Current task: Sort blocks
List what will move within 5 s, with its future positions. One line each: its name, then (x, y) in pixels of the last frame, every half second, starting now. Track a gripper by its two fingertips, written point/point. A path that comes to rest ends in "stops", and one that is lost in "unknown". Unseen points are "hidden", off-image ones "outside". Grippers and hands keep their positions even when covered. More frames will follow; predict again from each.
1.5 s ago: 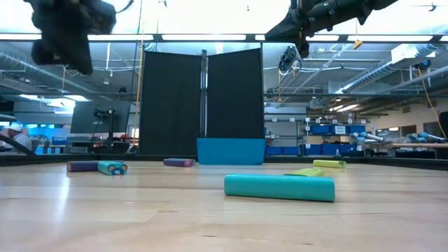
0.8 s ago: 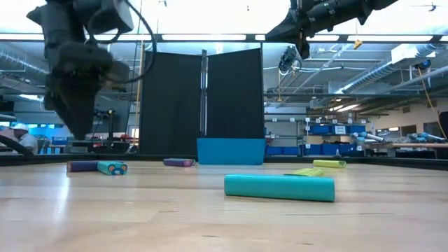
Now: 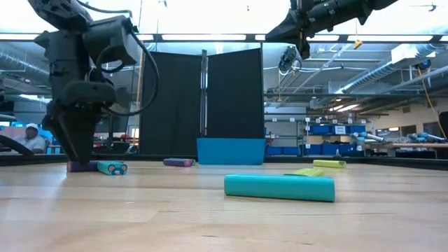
purple block: (85, 167) (87, 161) (90, 155) (160, 111) (212, 117) hidden hidden hidden hidden hidden hidden
robot's left gripper: (77, 166)/(84, 164) (81, 172)/(87, 172) (76, 158)/(79, 158) (154, 112)/(161, 109) (212, 116)/(218, 113) (214, 148)/(220, 147) (214, 149)/(219, 148) (214, 141)/(224, 138) (221, 118)/(226, 116) (218, 97)/(221, 95) (211, 98)/(214, 96)
robot's right gripper: (266, 38)/(266, 38) (266, 38)/(266, 39) (265, 37)/(265, 38) (263, 30)/(264, 31) (263, 30)/(263, 31) (263, 28)/(263, 29) (263, 29)/(263, 29) (263, 28)/(263, 29) (265, 31)/(265, 32) (273, 51)/(274, 52) (302, 72)/(304, 75)

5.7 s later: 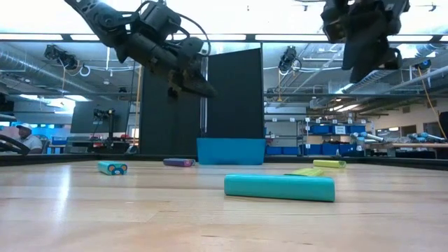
teal block: (279, 188) (279, 188) (279, 188) (279, 188) (279, 188) (279, 188) (279, 188) (279, 188) (243, 145) hidden hidden
robot's left gripper: (215, 96)/(216, 95) (212, 99)/(212, 99) (196, 84)/(196, 84) (195, 65)/(195, 64) (180, 69)/(180, 69) (178, 74)/(178, 73) (178, 75)/(177, 74) (178, 75)/(177, 75) (175, 82)/(175, 81) (176, 80)/(175, 80) (177, 76)/(177, 75)
robot's right gripper: (345, 69)/(352, 82) (339, 32)/(342, 65) outside/(292, 27) (257, 18)/(265, 50) (247, 80)/(259, 104) (248, 135)/(259, 148) (247, 159)/(256, 162) (258, 200)/(263, 196) (221, 152)/(227, 157) outside/(286, 16) outside

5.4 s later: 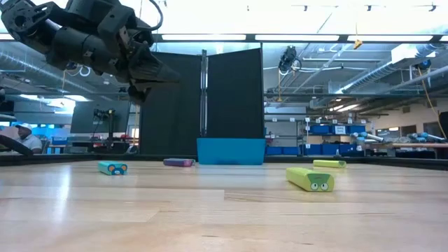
teal block: (183, 162) (183, 162) (183, 162) (183, 162) (183, 162) (183, 162) (183, 162) (183, 162) (182, 158) (186, 137) (215, 60)
robot's left gripper: (180, 80)/(180, 79) (181, 82)/(181, 81) (182, 84)/(182, 84) (181, 91)/(182, 91) (176, 97)/(176, 97) (175, 135)/(174, 135) (185, 144)/(179, 145) (186, 157)/(180, 159) (183, 164)/(177, 166) (189, 139)/(186, 139) (219, 57)/(217, 52)
robot's right gripper: outside outside outside outside outside (443, 7)/(442, 18) (428, 5)/(427, 17) (432, 3)/(431, 15) (432, 3)/(431, 14) (433, 4)/(431, 15) (318, 12)/(318, 13)

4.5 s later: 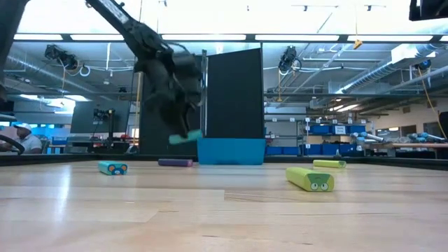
teal block: (186, 137) (215, 60) (228, 11) (231, 0) hidden hidden hidden hidden hidden hidden hidden
robot's left gripper: (189, 139)/(186, 139) (219, 57)/(217, 52) (236, 0)/outside outside outside outside outside outside (248, 2)/outside (237, 45)/(238, 40) (226, 66)/(226, 66)
robot's right gripper: (433, 4)/(431, 15) (318, 12)/(318, 13) outside outside outside/(251, 1) outside outside outside outside outside outside

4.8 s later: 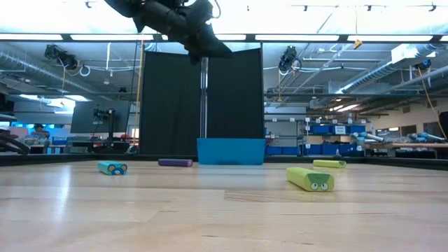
robot's left gripper: (232, 55)/(232, 54) (221, 72)/(221, 71) (221, 73)/(221, 73) (214, 82)/(214, 82) (218, 104)/(218, 104) (230, 110)/(230, 110) (235, 105)/(235, 105) (231, 118)/(231, 118) (242, 102)/(242, 102) (255, 80)/(255, 80) (257, 84)/(257, 84)
robot's right gripper: outside outside outside outside outside (294, 50)/(294, 50) (252, 41)/(252, 41) (234, 26)/(234, 26) (234, 19)/(234, 20) (262, 36)/(262, 36) (242, 13)/(242, 14)

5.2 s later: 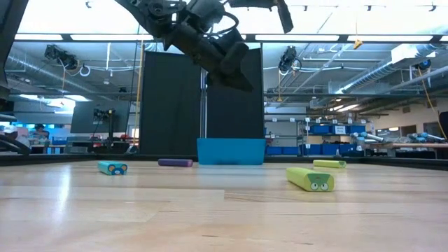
yellow-green block: (330, 164) (330, 164) (330, 164) (330, 164) (330, 164) (328, 164) (324, 163) (311, 133) (286, 59) hidden hidden
robot's left gripper: (252, 89)/(252, 89) (251, 87)/(251, 87) (255, 72)/(255, 72) (251, 77)/(251, 77) (229, 76)/(229, 76) (223, 71)/(223, 71) (224, 67)/(224, 67) (226, 46)/(226, 46) outside outside outside
robot's right gripper: (232, 5)/(232, 5) (212, 3)/(212, 3) (243, 23)/(243, 23) (314, 63)/(314, 64) (327, 112)/(333, 114) (323, 138)/(336, 140) (321, 165)/(332, 165) (302, 134)/(307, 137) (275, 13)/(276, 22) outside outside

